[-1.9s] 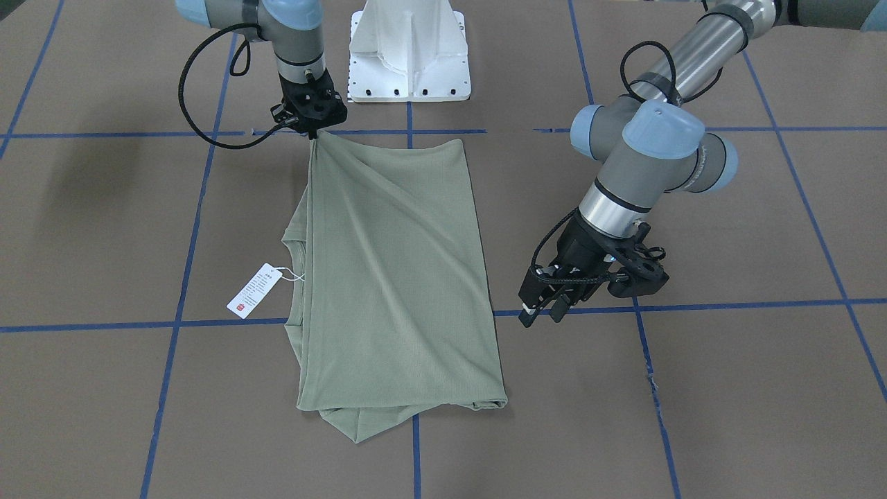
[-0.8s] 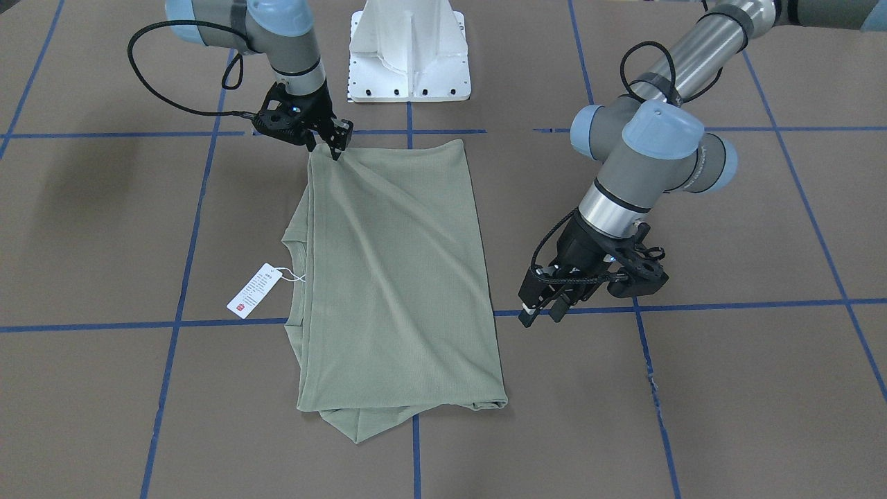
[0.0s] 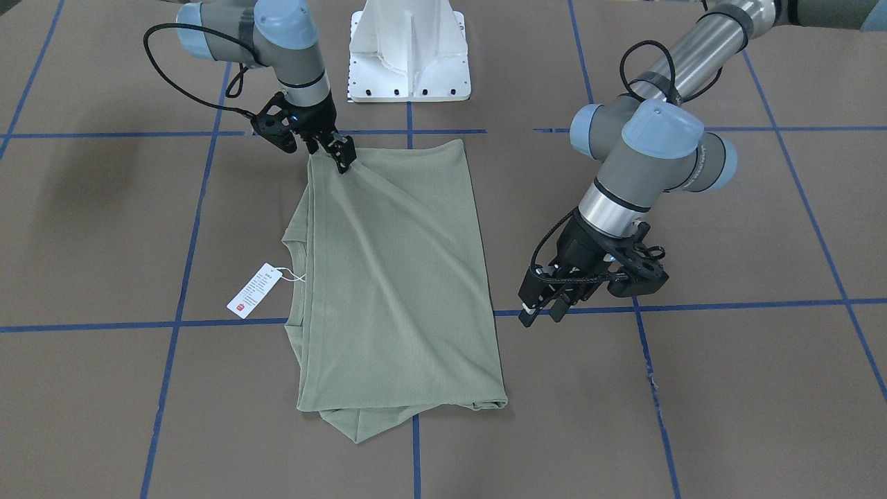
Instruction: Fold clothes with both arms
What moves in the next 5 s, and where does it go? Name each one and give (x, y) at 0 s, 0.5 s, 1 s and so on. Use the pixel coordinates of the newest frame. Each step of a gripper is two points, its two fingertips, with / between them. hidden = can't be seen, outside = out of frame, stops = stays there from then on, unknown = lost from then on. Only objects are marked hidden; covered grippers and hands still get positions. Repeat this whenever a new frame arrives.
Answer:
green shirt with white tag: (394, 284) (394, 284) (394, 284) (394, 284) (394, 284) (394, 284) (394, 284) (394, 284) (394, 284) (394, 280) (394, 224)
robot's left gripper: (552, 320)/(524, 324) (552, 320)/(524, 324) (553, 320)/(525, 324) (554, 320)/(526, 324) (552, 307)/(525, 311) (500, 216)/(477, 220) (478, 168)/(458, 176) (468, 153)/(449, 161) (460, 144)/(445, 151) (456, 142)/(455, 142) (451, 75)/(450, 75)
robot's right gripper: (343, 172)/(316, 154) (342, 175)/(316, 157) (335, 176)/(320, 166) (328, 182)/(325, 179) (332, 176)/(329, 174) (327, 170)/(325, 167) (327, 167)/(324, 165) (328, 166)/(325, 164) (328, 165)/(325, 163) (328, 163)/(325, 161) (333, 116)/(330, 114)

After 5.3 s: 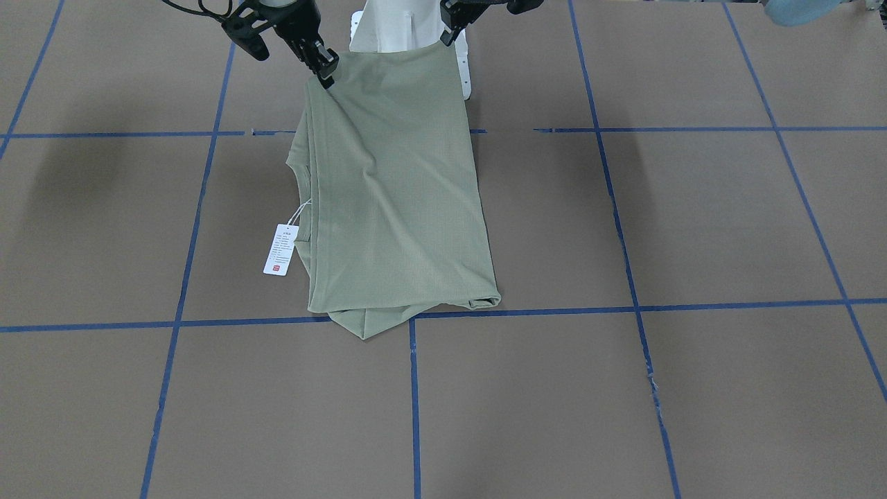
green shirt with white tag: (394, 191) (392, 215) (396, 236) (399, 253) (401, 254) (402, 256) (402, 256) (402, 257) (403, 259) (402, 265) (402, 268)
robot's left gripper: (446, 46)/(445, 46) (451, 104)/(450, 104) (479, 194)/(478, 195) (498, 274)/(497, 274) (546, 338)/(527, 343) (553, 320)/(531, 324) (596, 316)/(573, 317) (607, 318)/(584, 319) (608, 317)/(585, 318) (612, 315)/(589, 315) (681, 296)/(657, 294)
robot's right gripper: (329, 88)/(326, 86) (323, 130)/(320, 127) (322, 198)/(319, 195) (327, 262)/(322, 258) (319, 349)/(276, 332) (309, 324)/(262, 309) (347, 258)/(332, 256) (364, 262)/(364, 262) (336, 313)/(336, 313) (282, 354)/(282, 354) (170, 358)/(170, 358)

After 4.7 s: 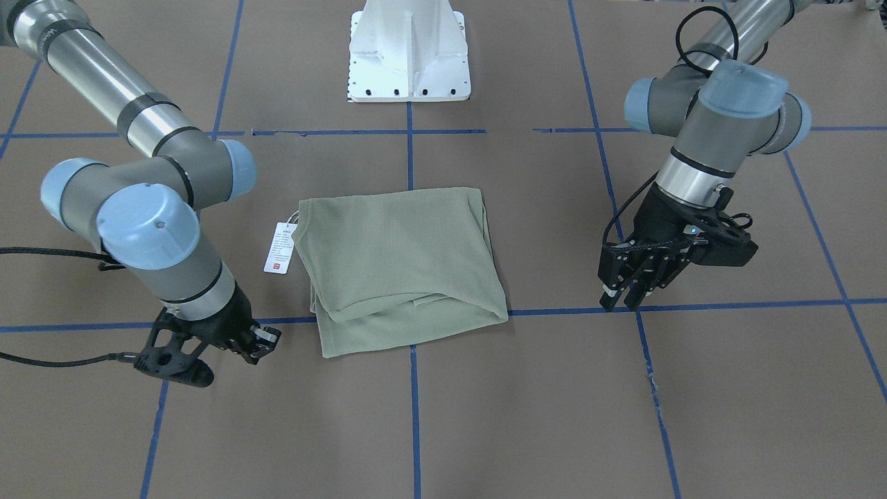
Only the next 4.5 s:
robot's left gripper: (626, 310)/(603, 310) (737, 286)/(711, 282) outside/(857, 251) outside outside outside outside outside stops
robot's right gripper: (257, 358)/(257, 358) (95, 354)/(95, 354) outside outside outside outside stops

